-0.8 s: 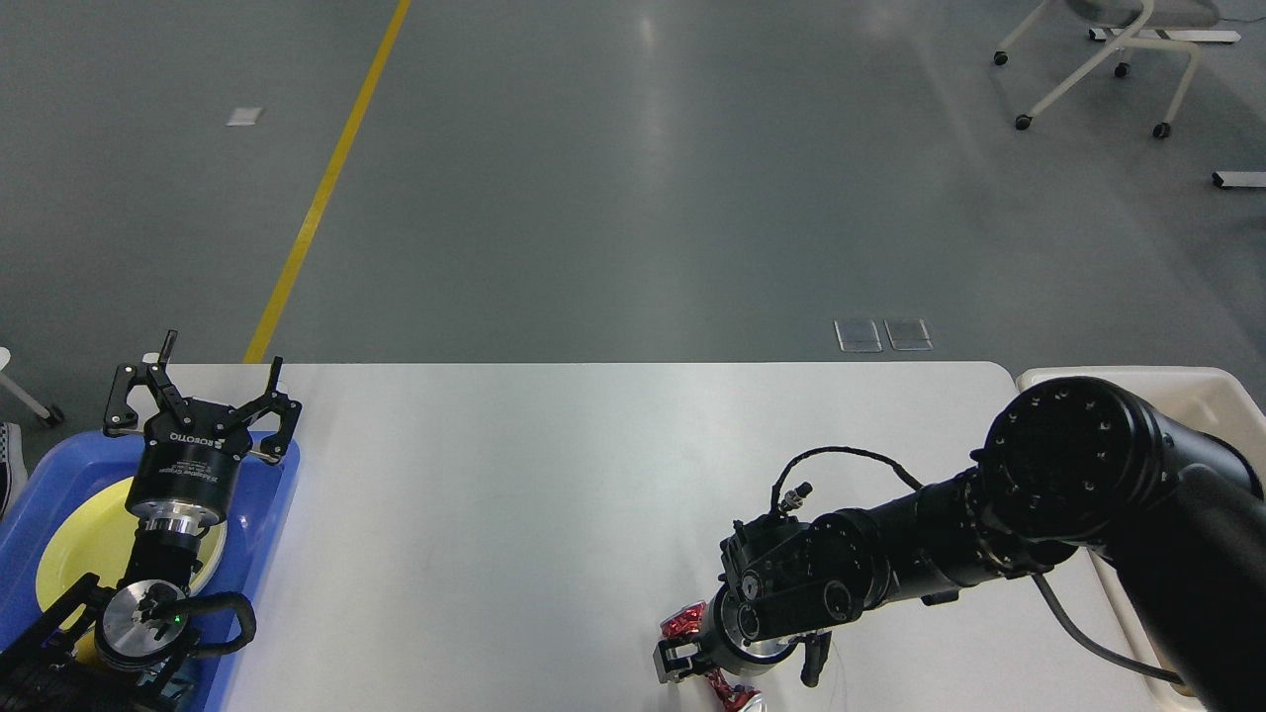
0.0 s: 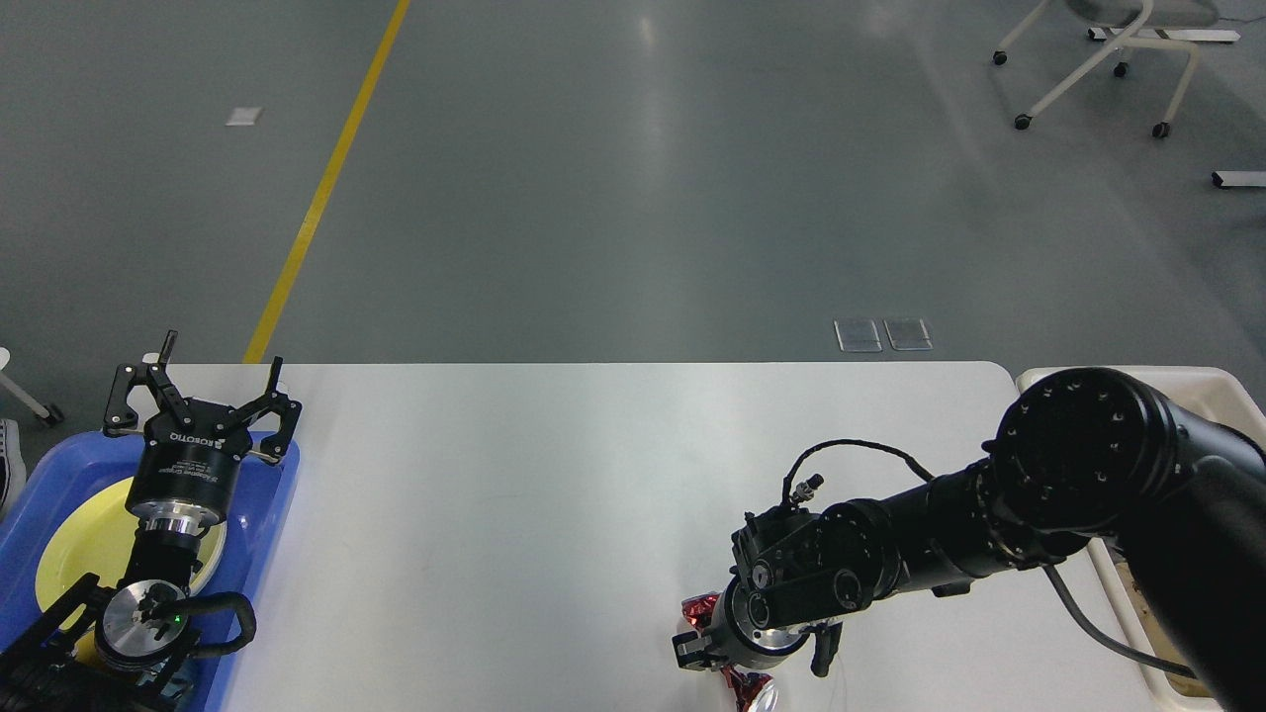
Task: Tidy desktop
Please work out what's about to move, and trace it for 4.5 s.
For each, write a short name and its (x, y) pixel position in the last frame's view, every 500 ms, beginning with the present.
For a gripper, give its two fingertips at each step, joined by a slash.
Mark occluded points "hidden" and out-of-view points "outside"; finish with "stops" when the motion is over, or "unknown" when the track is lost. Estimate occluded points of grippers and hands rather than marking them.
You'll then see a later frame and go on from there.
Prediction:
crushed red can: (730, 657) (793, 576) (899, 448) (1044, 437) (1189, 426) (1221, 526) (1215, 544) hidden hidden hidden
robot's right gripper: (715, 665)/(715, 665) (777, 581)/(777, 581) (873, 451)/(873, 451) (931, 425)/(931, 425) (1179, 416)/(1179, 416) (1193, 542)/(1193, 542) (1163, 530)/(1247, 579) (1169, 520)/(1254, 569) (1175, 418)/(1229, 484) (1108, 250)/(1080, 325)

